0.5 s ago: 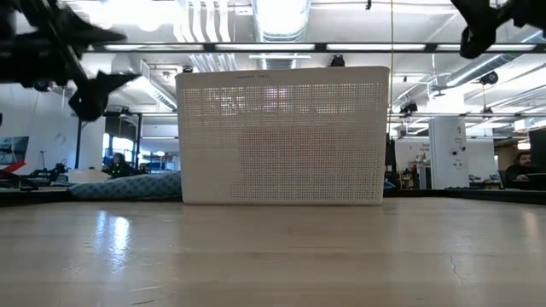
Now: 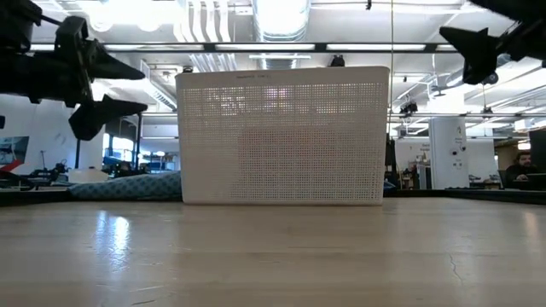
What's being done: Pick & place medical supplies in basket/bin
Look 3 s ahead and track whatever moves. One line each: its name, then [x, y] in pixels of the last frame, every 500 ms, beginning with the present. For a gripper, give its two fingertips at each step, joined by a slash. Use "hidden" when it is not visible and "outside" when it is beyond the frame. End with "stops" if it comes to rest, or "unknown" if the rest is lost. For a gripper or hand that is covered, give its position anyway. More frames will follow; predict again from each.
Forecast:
robot's left gripper: [143, 112]/[144, 87] [143, 133]/[146, 111] [141, 148]/[146, 130] [140, 154]/[145, 137] stops
robot's right gripper: outside/[441, 28] [487, 12]/[448, 43] [449, 50]/[425, 70] [481, 44]/[444, 63] stops

